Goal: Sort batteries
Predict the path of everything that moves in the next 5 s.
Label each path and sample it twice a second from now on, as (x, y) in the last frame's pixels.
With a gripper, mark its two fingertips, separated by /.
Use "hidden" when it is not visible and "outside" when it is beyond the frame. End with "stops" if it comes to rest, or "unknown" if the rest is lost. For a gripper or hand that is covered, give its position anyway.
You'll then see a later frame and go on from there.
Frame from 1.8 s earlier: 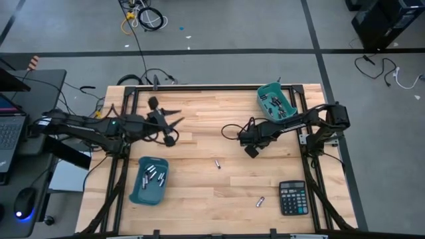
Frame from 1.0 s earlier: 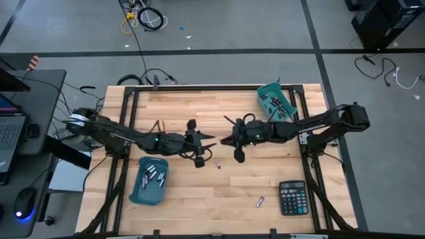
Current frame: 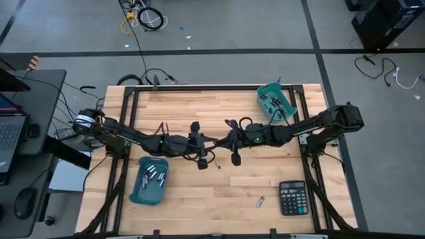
silver and black battery: (214, 143) (214, 144) (215, 140) (207, 137) (199, 133) hidden hidden hidden (196, 137) (191, 142) (187, 145)
robot's left gripper: (218, 140)/(219, 145) (219, 144)/(219, 145) (218, 141)/(218, 141) (217, 142)/(217, 142) (194, 128)/(194, 128) (176, 123)/(176, 123) (171, 126)/(172, 126) (171, 128)/(171, 128) (175, 139)/(175, 139) (177, 143)/(179, 147) (179, 143)/(182, 150)
robot's right gripper: (215, 143)/(215, 143) (214, 144)/(214, 144) (215, 140)/(215, 138) (218, 136)/(220, 132) (214, 125)/(216, 121) (199, 130)/(200, 125) (198, 136)/(199, 132) (201, 138)/(202, 137) (201, 141)/(201, 141) (193, 146)/(193, 146) (187, 146)/(187, 146)

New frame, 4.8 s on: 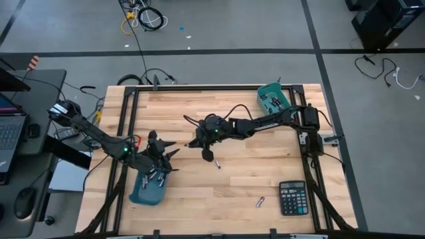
robot's left gripper: (177, 143)/(180, 149) (180, 144)/(183, 151) (184, 148)/(187, 156) (185, 149)/(187, 156) (185, 149)/(187, 156) (185, 150)/(186, 154) (185, 151)/(186, 152) (187, 152)/(187, 152) (168, 164)/(169, 165) (156, 175)/(156, 176) (156, 177)/(158, 179)
robot's right gripper: (189, 146)/(189, 145) (186, 149)/(186, 149) (185, 150)/(185, 149) (186, 151)/(186, 150) (186, 151)/(186, 151) (185, 152)/(185, 152) (186, 153)/(186, 152) (192, 150)/(192, 146) (206, 144)/(206, 139) stops

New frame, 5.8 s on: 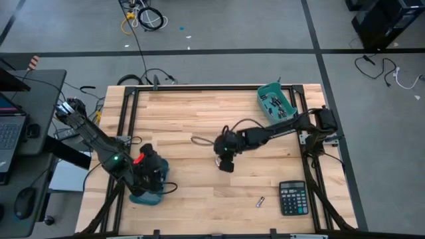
silver and black battery: (218, 164) (218, 164) (218, 164) (218, 164) (218, 164) (207, 161) (210, 164) (211, 164) (211, 161) stops
robot's left gripper: (167, 163)/(169, 170) (171, 154)/(173, 161) (171, 157)/(173, 164) (172, 156)/(174, 163) (176, 157)/(178, 164) (180, 157)/(182, 165) (200, 164)/(202, 172) (212, 162)/(212, 171) (215, 156)/(215, 165) stops
robot's right gripper: (219, 157)/(219, 153) (218, 166)/(219, 161) (218, 166)/(221, 160) (217, 167)/(220, 161) (218, 166)/(219, 165) (205, 161)/(205, 160) (210, 166)/(210, 166) (211, 164)/(210, 163) (210, 161)/(210, 160) stops

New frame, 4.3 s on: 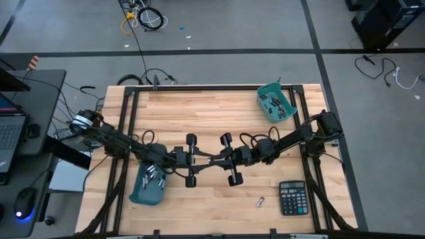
silver and black battery: (211, 160) (210, 160) (209, 159) (209, 160) (209, 161) (209, 162) (209, 162) (209, 158) (191, 159) hidden hidden
robot's left gripper: (215, 156)/(215, 164) (215, 160)/(215, 162) (215, 159)/(215, 162) (214, 160)/(214, 163) (214, 160)/(214, 163) (213, 160)/(213, 163) (213, 159)/(213, 162) (213, 154)/(213, 157) (198, 162)/(199, 165) (165, 179)/(166, 181) (146, 181)/(147, 182)
robot's right gripper: (210, 160)/(210, 159) (209, 159)/(209, 158) (207, 157)/(207, 157) (207, 161)/(206, 156) (207, 161)/(207, 155) (207, 163)/(206, 157) (207, 164)/(206, 155) (206, 165)/(205, 155) (214, 163)/(215, 152) (218, 160)/(219, 149) (218, 161)/(219, 151)

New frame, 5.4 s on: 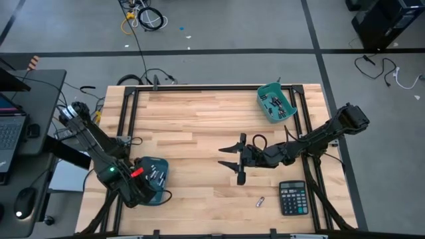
silver and black battery: (260, 202) (260, 202) hidden hidden hidden hidden hidden hidden (205, 157) stops
robot's left gripper: (145, 182)/(148, 185) (163, 168)/(166, 173) (171, 152)/(174, 158) (171, 152)/(174, 159) (171, 152)/(174, 158) (174, 154)/(176, 160) (192, 166)/(193, 172) (198, 156)/(199, 163) (202, 154)/(203, 161) (203, 154)/(204, 160) (206, 156)/(206, 159)
robot's right gripper: (218, 161)/(219, 151) (229, 171)/(228, 161) (260, 203)/(255, 194) (264, 208)/(260, 199) (264, 204)/(261, 198) (259, 197)/(259, 196) (221, 174)/(221, 173) (207, 160)/(207, 159) (206, 157)/(206, 156) stops

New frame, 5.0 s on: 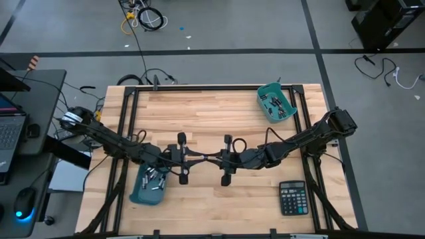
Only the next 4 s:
silver and black battery: (205, 157) (205, 156) hidden hidden hidden hidden hidden hidden (159, 169)
robot's left gripper: (206, 156)/(206, 159) (205, 154)/(206, 156) (181, 170)/(181, 173) (150, 169)/(152, 170) (150, 170)/(153, 174) (153, 171)/(157, 176) (172, 156)/(175, 163) (199, 134)/(198, 141) (201, 121)/(201, 128)
robot's right gripper: (205, 157)/(205, 155) (206, 159)/(206, 154) (211, 157)/(213, 151) (211, 156)/(212, 150) (210, 156)/(212, 150) (210, 156)/(212, 150) (216, 137)/(218, 133) (224, 116)/(225, 115) (234, 110)/(234, 110)

